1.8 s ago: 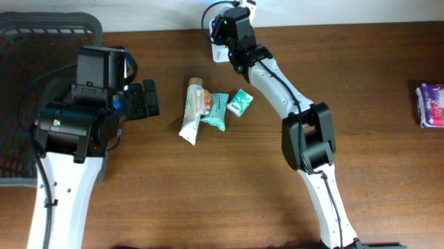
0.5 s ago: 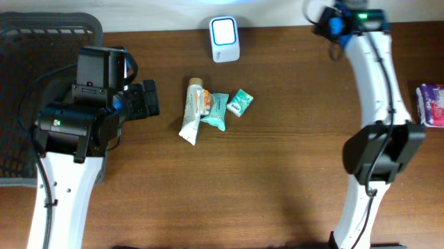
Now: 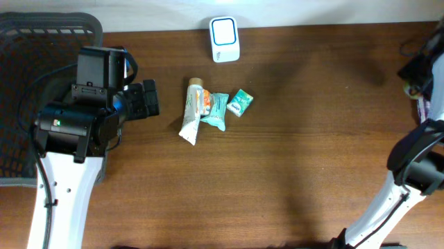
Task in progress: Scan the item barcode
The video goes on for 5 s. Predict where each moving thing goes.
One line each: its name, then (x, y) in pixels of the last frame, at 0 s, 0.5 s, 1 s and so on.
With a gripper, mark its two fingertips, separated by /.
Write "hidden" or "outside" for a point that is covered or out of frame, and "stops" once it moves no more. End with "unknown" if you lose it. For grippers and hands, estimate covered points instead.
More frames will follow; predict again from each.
green-lidded jar: (414, 88) (400, 106) stops
small teal tissue pack: (240, 103) (240, 103) (240, 103) (240, 103) (240, 103) (249, 113) (262, 128) (262, 129) (262, 131) (251, 129) (241, 126)
robot's right gripper: (408, 79)/(425, 93) (398, 91)/(416, 108) (407, 54)/(431, 72) (270, 74)/(293, 80) (224, 88)/(244, 89) (238, 103)/(249, 102) (252, 106)/(275, 104) (254, 124)/(270, 110) (259, 130)/(266, 125) (245, 114)/(259, 122) (236, 118)/(250, 113)

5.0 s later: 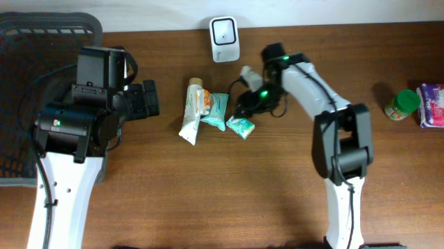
small teal tissue pack: (241, 126) (241, 126) (248, 109) (253, 91) (246, 84) (244, 82) (244, 82) (244, 82) hidden hidden hidden
robot's right gripper: (236, 118)/(250, 113) (239, 125)/(252, 118) (241, 127)/(241, 127) (264, 85)/(264, 85) (248, 84)/(248, 84) (247, 83)/(247, 83) (247, 83)/(247, 83) (247, 83)/(247, 83) (248, 100)/(248, 100) (260, 59)/(261, 59) (239, 22)/(239, 22)

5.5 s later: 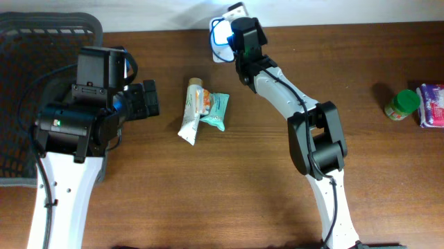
green-lidded jar: (402, 105) (402, 105) (402, 105) (406, 110) (411, 116) (416, 120) stops
small teal tissue pack: hidden hidden (381, 79) (389, 88) (398, 97) (404, 102) stops
small orange tissue pack: (204, 102) (204, 102) (204, 102) (204, 102) (204, 102) (204, 102) (204, 102) (204, 102) (204, 102) (205, 103) (215, 96)
robot's right gripper: (250, 22)/(250, 22) (348, 43)/(348, 43) (387, 72)/(387, 72) (404, 96)/(405, 96) (398, 95)/(410, 100) (401, 60)/(433, 77) (282, 66)/(308, 74) (201, 82)/(227, 80) (195, 95)/(213, 94) (194, 103)/(205, 102) (215, 102)/(215, 102)

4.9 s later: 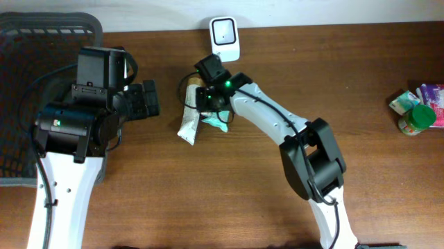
small orange tissue pack: (205, 103) (260, 92) (242, 112) (234, 106) (245, 115) (260, 123) (263, 124) (264, 124) (265, 125) (251, 110) (235, 93)
teal wipes pouch: (217, 113) (232, 114) (228, 114) (213, 117) stops
robot's right gripper: (206, 105)/(207, 105) (260, 92)/(260, 92) (243, 112)/(243, 113) (226, 111)/(226, 111) (247, 114)/(248, 114) (264, 125)/(272, 129) (285, 118)/(302, 125) (267, 119)/(283, 123) (270, 126)/(271, 127) (242, 107)/(242, 107) (239, 94)/(239, 94)

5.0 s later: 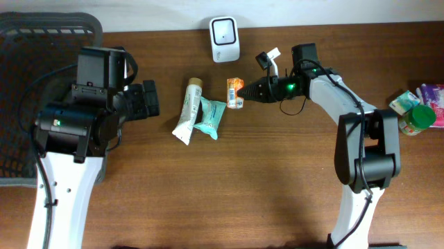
small orange tissue pack: (235, 93) (235, 93) (242, 103) (253, 117) hidden (243, 15) hidden hidden (393, 87) stops
robot's right gripper: (239, 94)/(239, 94) (239, 94)/(239, 94) (240, 99)/(240, 99) (277, 91)/(277, 91) (250, 24)/(250, 24) (234, 23)/(234, 23) (265, 28)/(265, 28) (374, 65)/(374, 65) (396, 79)/(401, 81) (341, 69)/(356, 77) (244, 93)/(260, 96)

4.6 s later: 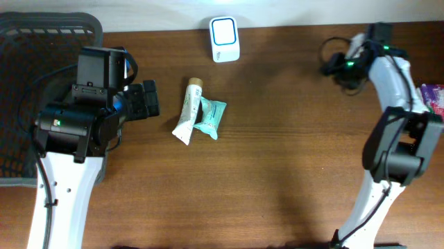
teal wipes pouch: (211, 118) (211, 118) (211, 118) (211, 118) (211, 118) (223, 120) hidden hidden (233, 121) (247, 116) (268, 120)
robot's right gripper: (318, 71)/(332, 79) (229, 99)/(247, 101) (197, 115)/(221, 116) (208, 109)/(228, 108) (201, 114)/(217, 109) (224, 123)/(238, 117) (210, 123)/(227, 112) (215, 123)/(231, 112) (226, 120)/(232, 116) (241, 114)/(245, 115) (269, 118)/(274, 122)

